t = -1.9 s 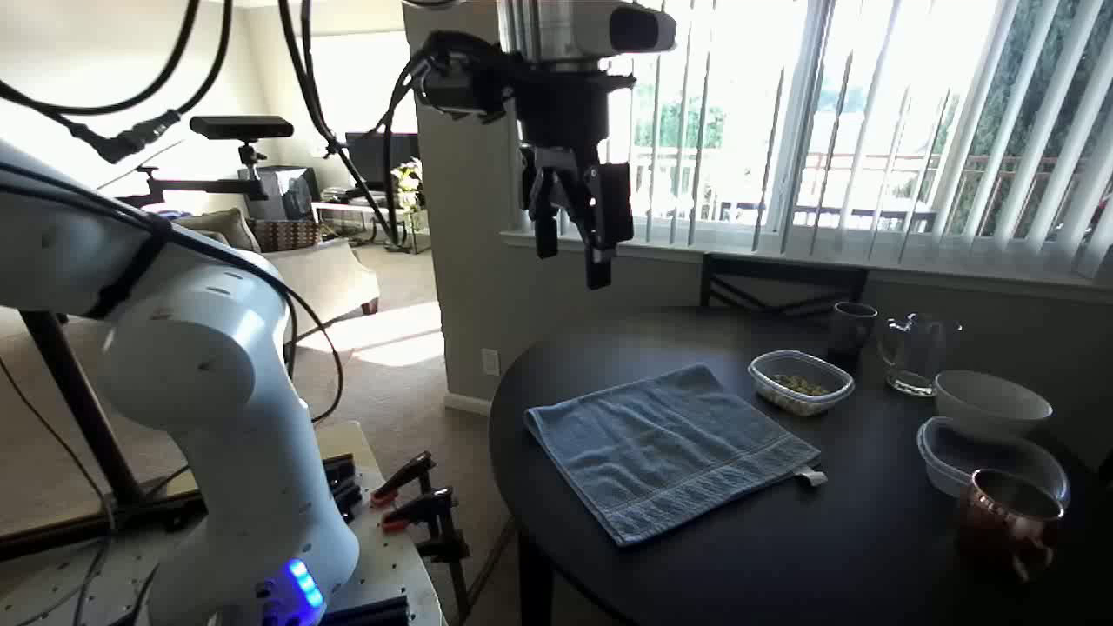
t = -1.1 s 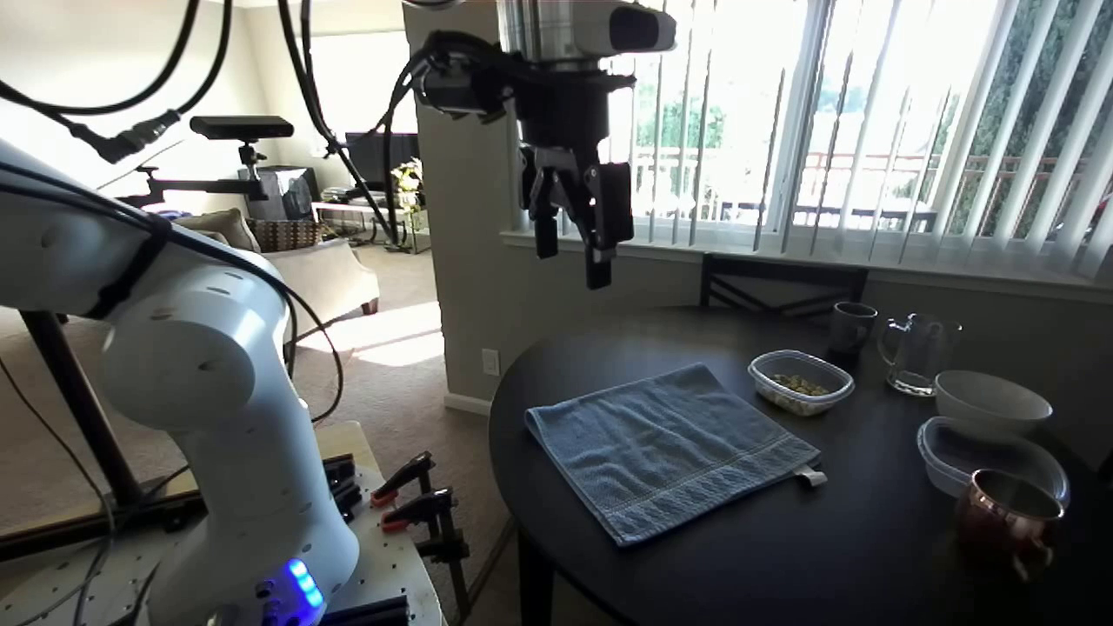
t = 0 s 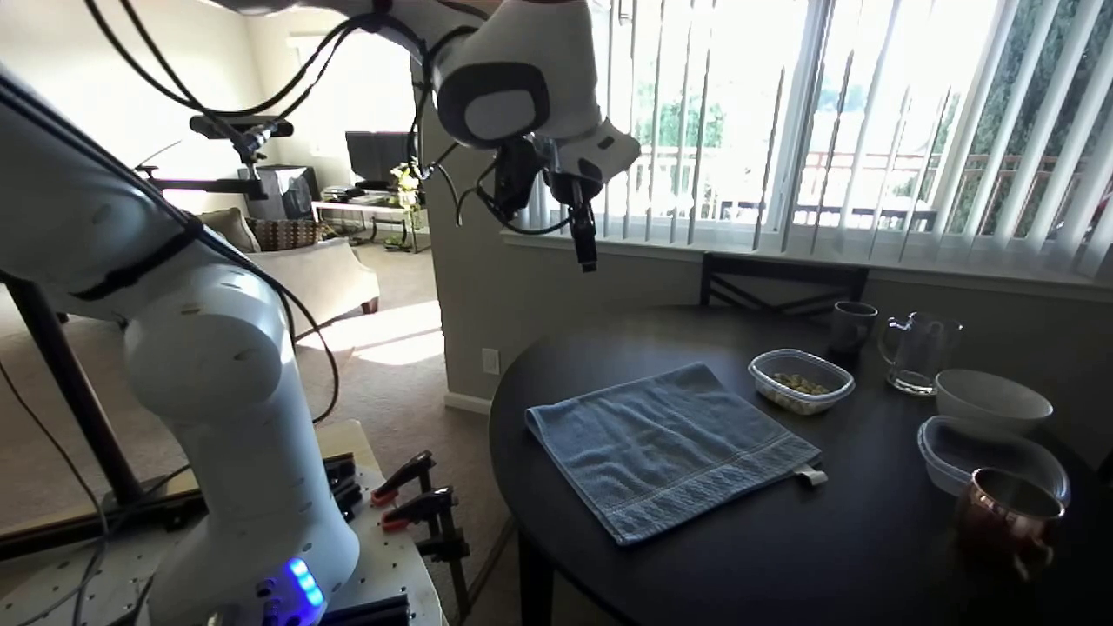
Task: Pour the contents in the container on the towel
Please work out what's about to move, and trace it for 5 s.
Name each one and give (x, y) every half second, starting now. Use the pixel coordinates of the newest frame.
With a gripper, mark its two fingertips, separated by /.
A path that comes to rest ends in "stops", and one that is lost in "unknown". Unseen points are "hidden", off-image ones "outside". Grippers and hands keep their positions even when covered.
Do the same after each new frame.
gripper: (586, 269)/(581, 231) (623, 288)/(632, 249) (654, 314)/(677, 273) (666, 321)/(692, 280) (667, 322)/(693, 282) (712, 378)/(749, 340) (698, 392)/(739, 360) (695, 336)/(731, 305) (732, 293)/(767, 262) (735, 332)/(772, 308) (714, 368)/(754, 351)

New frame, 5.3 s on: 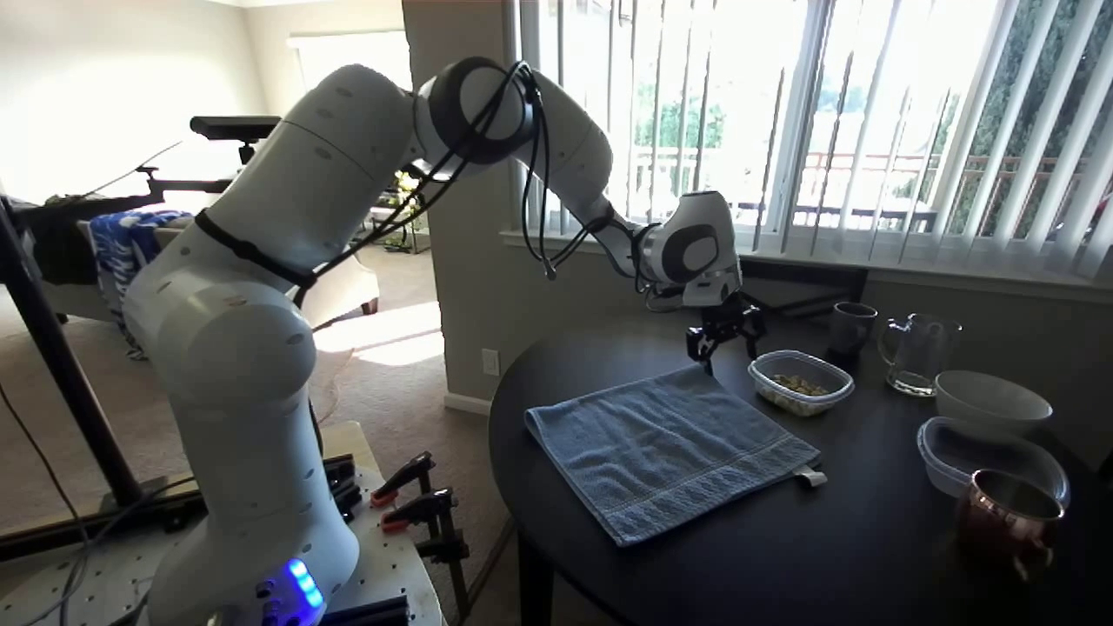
clear plastic container: (802, 383) (802, 383) (802, 383) (803, 384) (804, 384) (812, 387) (818, 356) (800, 348) (779, 355) (760, 367) (754, 384)
yellow food pieces: (798, 389) (798, 389) (798, 390) (798, 391) (799, 391) (805, 397) (812, 369) (796, 363) (776, 375) (758, 395) (736, 423)
gripper: (711, 374)/(751, 360) (724, 375)/(764, 360) (733, 389)/(767, 377) (747, 383)/(762, 378) (756, 381)/(759, 380) (762, 382)/(765, 380) (777, 352)/(780, 351) (757, 332)/(760, 330) (734, 344)/(737, 344) (730, 344)/(731, 345) (716, 363)/(717, 364)

